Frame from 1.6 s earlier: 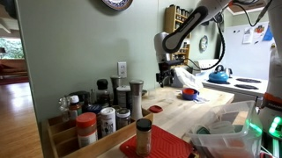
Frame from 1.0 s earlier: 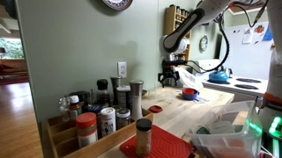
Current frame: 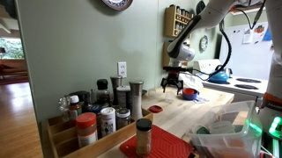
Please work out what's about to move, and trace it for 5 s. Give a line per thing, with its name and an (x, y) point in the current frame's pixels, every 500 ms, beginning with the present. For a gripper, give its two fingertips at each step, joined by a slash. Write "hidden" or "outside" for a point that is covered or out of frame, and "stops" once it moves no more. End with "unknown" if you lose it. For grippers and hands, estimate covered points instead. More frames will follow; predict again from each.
small clear plastic container: (170, 97) (171, 97) (171, 97) (172, 94) (174, 91) (174, 90) (172, 92) stops
gripper: (177, 95)/(165, 93) (179, 97)/(166, 95) (176, 100)/(168, 99) (175, 96)/(166, 96) (177, 89)/(169, 91) (179, 90)/(171, 92) (175, 91)/(168, 93) (173, 90)/(166, 91) (173, 90)/(165, 92) (174, 89)/(163, 92) (173, 87)/(162, 90)

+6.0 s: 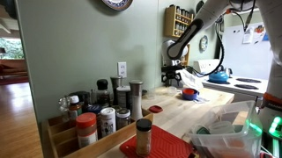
small clear plastic container: (172, 91) (172, 91) (173, 91) (172, 91) (171, 90) (170, 89) (171, 88) (173, 90) (174, 92) (170, 92) (164, 92)
gripper: (178, 85)/(167, 87) (179, 89)/(168, 89) (180, 91)/(169, 90) (180, 92)/(169, 90) (176, 92)/(168, 91) (173, 90)/(166, 89) (176, 87)/(169, 88) (179, 87)/(171, 89) (178, 91)/(170, 93) (172, 90)/(164, 92) (165, 90)/(158, 92)

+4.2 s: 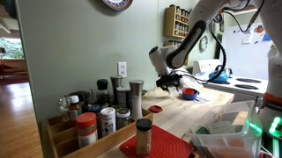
small clear plastic container: (174, 92) (167, 92) (163, 92) (161, 92) (160, 92) (157, 92) stops
gripper: (177, 90)/(170, 93) (168, 90)/(161, 92) (164, 90)/(158, 92) (164, 90)/(158, 92) (164, 90)/(159, 91) (160, 87)/(155, 89) (155, 88)/(150, 89) (156, 87)/(150, 89) (157, 85)/(150, 88) (160, 79)/(153, 80) (167, 82)/(160, 82)

